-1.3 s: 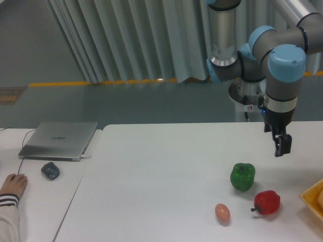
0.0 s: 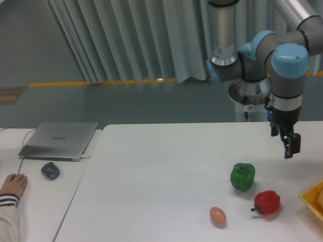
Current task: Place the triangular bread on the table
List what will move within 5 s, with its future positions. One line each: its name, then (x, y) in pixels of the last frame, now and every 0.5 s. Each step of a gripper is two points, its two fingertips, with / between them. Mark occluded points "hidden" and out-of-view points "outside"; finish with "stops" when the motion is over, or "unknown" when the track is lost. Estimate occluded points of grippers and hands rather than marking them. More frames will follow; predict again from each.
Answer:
gripper: (288, 157)/(275, 137) (317, 156)/(295, 139) outside/(303, 159) outside/(313, 167) outside outside outside outside outside outside outside

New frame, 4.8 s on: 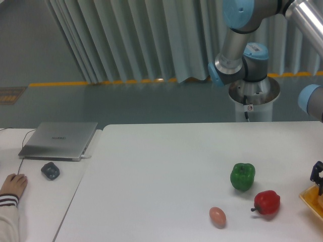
triangular bread: (321, 199) (321, 199) (321, 199) (321, 200) (321, 199) (321, 194) (320, 185) (317, 167) (305, 160) (290, 156) (280, 156)
gripper: outside outside outside outside outside outside outside outside (285, 152)/(284, 151) (274, 148)/(273, 147) (281, 152)/(278, 150)

